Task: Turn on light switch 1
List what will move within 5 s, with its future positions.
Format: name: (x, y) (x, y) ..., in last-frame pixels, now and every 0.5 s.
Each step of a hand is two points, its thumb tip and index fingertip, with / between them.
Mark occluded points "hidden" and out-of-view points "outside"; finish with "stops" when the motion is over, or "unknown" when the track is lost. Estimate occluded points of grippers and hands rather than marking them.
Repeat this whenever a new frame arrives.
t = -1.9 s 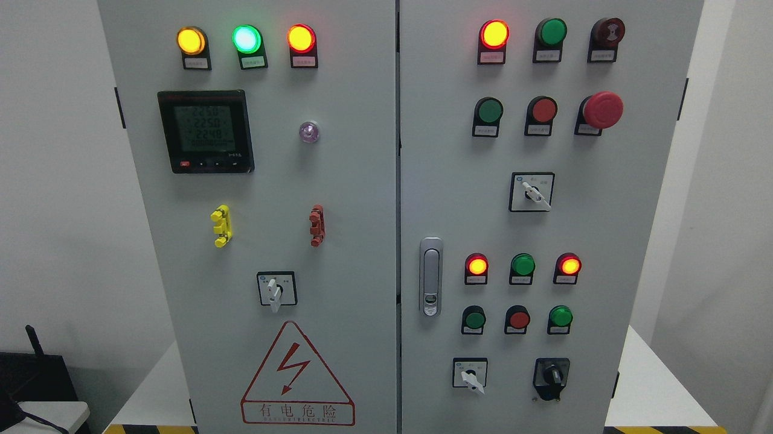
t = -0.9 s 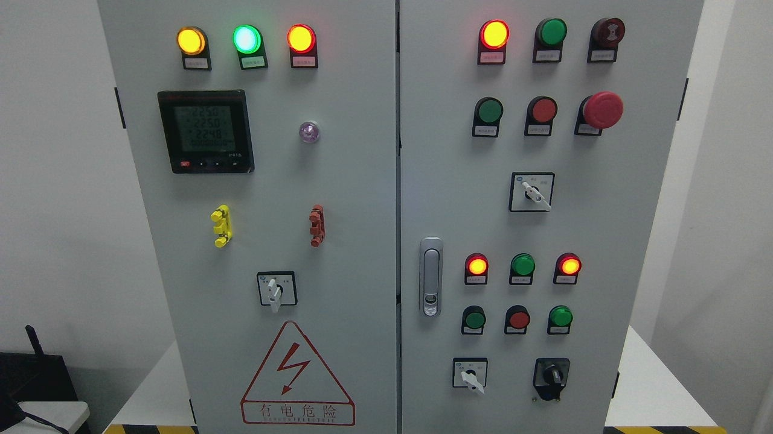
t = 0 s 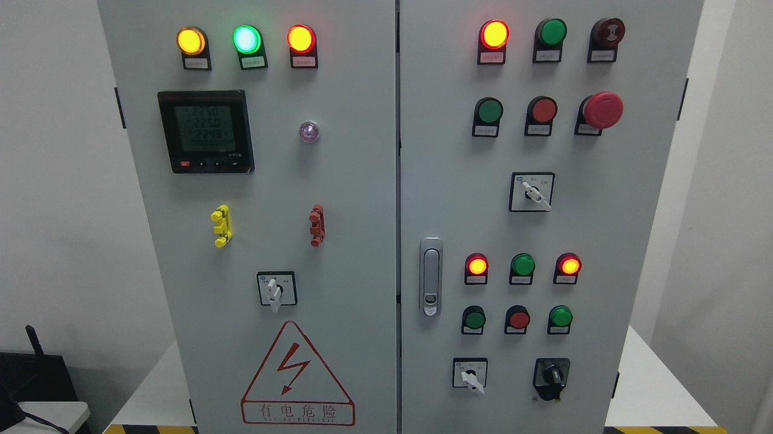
five-fingered robot hand: outside outside outside outside outside outside outside outside (222, 391)/(231, 382) (260, 360)/(255, 361) (283, 338)/(272, 345)

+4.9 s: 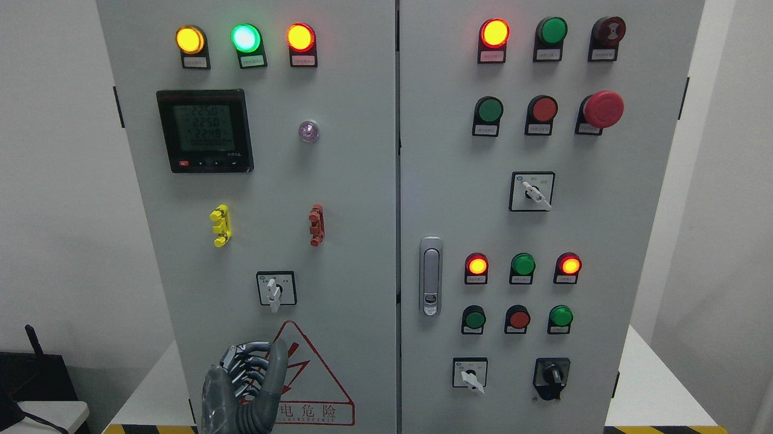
five-fingered robot hand: (281, 339)/(271, 346) (289, 334)/(278, 339) (284, 318)/(273, 324) (281, 308)/(270, 314) (281, 300)/(269, 306) (280, 292)/(268, 299) (281, 289)/(268, 298) (283, 287)/(268, 298) stops

